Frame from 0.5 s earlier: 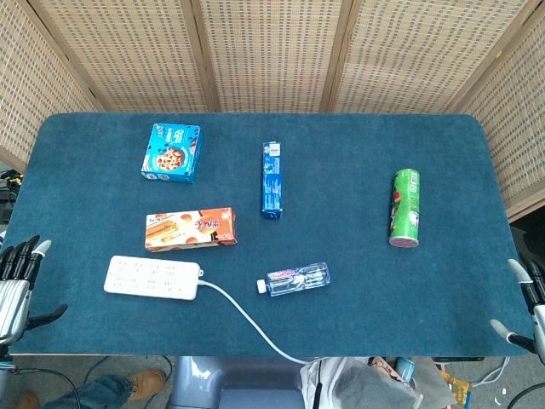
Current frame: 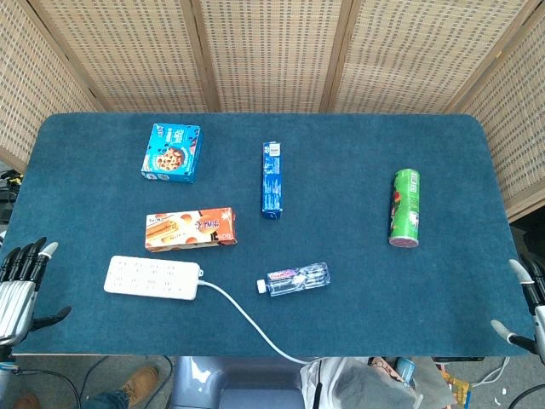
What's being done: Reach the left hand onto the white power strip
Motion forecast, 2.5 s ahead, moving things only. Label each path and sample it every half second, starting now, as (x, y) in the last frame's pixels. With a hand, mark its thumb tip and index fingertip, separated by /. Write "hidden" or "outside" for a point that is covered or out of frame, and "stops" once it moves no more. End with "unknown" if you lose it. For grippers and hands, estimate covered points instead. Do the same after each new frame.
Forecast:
left robot hand: (70, 308)/(56, 244) (118, 295)/(126, 252) (150, 293)/(161, 270) (162, 295)/(174, 278) stops

